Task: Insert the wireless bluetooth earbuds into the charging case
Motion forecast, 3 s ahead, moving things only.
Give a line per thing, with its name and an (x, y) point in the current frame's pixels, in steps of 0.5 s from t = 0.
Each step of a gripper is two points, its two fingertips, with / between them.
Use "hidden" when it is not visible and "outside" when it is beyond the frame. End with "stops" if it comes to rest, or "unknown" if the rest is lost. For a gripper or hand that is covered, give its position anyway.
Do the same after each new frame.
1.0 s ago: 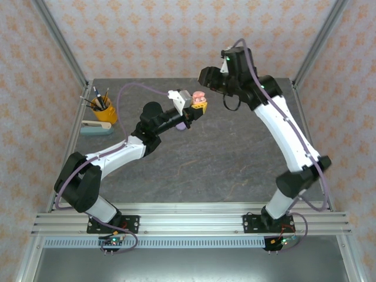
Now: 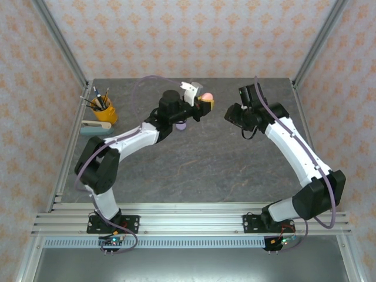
pink earbud charging case: (207, 98) hidden hidden (205, 129) stops
robot's left gripper: (210, 100)/(212, 102) (208, 132)/(211, 131) (203, 134)/(210, 132) (183, 127)/(201, 124) (142, 109)/(165, 110) (105, 131)/(127, 129) (116, 134)/(136, 134)
robot's right gripper: (229, 116)/(237, 121) (233, 125)/(241, 130) (234, 126)/(242, 131) (234, 121)/(252, 133) (260, 120)/(280, 132) (271, 135)/(290, 146) (262, 129)/(281, 137)

